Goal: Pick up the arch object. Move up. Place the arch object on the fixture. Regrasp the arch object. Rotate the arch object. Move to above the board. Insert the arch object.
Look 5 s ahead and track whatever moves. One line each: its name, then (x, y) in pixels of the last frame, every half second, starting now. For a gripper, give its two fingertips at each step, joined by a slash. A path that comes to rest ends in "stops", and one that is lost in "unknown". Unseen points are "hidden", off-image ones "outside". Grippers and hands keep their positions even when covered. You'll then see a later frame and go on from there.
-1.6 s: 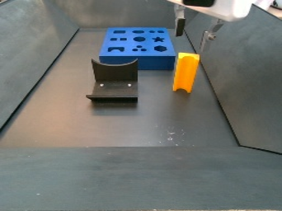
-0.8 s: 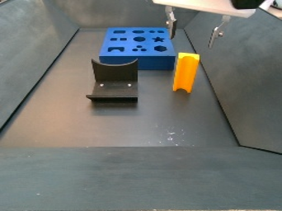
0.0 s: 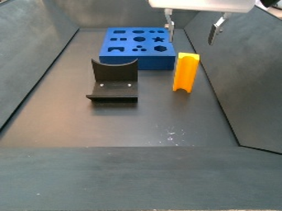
orange arch block: (186, 73) (186, 73) (187, 70) (189, 62) (192, 55) (195, 43) (200, 25) (205, 5) (208, 0) hidden hidden
gripper: (172, 41)/(207, 43) (172, 50)/(205, 52) (170, 62)/(202, 64) (178, 69)/(192, 70) (182, 58)/(196, 58) (185, 41)/(201, 41) (190, 23)/(206, 23) (194, 1)/(212, 1) outside outside outside

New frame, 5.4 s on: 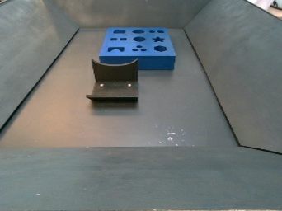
orange arch block: hidden hidden hidden hidden (122, 4) (116, 14) (113, 22) (114, 28) (114, 33) (115, 39) (117, 45)
gripper: outside outside outside outside outside (108, 8)/(122, 10) (105, 23)/(117, 25) (102, 28)/(114, 29) (108, 28)/(120, 29) (113, 31)/(125, 32) (112, 40)/(124, 40)

